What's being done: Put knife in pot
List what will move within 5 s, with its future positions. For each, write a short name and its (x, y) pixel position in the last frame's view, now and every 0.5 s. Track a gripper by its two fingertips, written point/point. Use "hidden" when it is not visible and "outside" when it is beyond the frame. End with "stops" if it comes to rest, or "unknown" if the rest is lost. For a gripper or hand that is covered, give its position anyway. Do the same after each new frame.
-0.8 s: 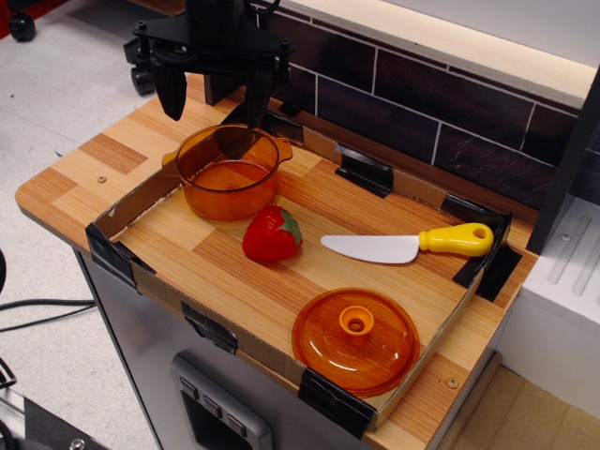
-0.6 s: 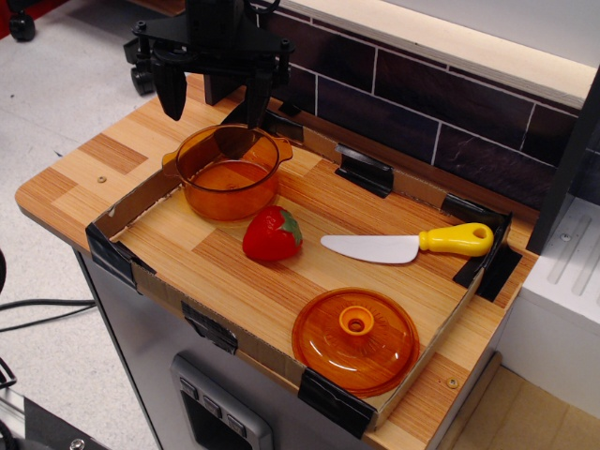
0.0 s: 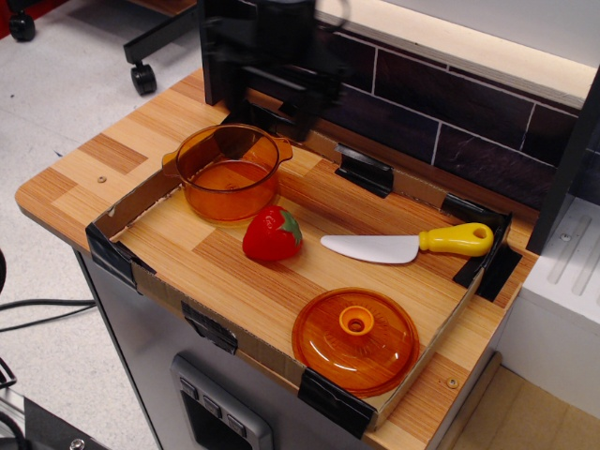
toy knife with yellow handle: (411, 244) (411, 244) (411, 244) (411, 244) (411, 244) (411, 242) (409, 249) (407, 240) (403, 220) (374, 166) (311, 104)
black robot gripper: (231, 114)/(300, 139) (296, 128)/(348, 161) (349, 150)/(389, 189) (382, 181)/(420, 224) (406, 217)/(445, 265) (423, 231)/(455, 278) (433, 237)/(452, 270) (434, 229)/(446, 254) (429, 209)/(440, 233) (397, 148)/(410, 170) (339, 83)/(352, 105)

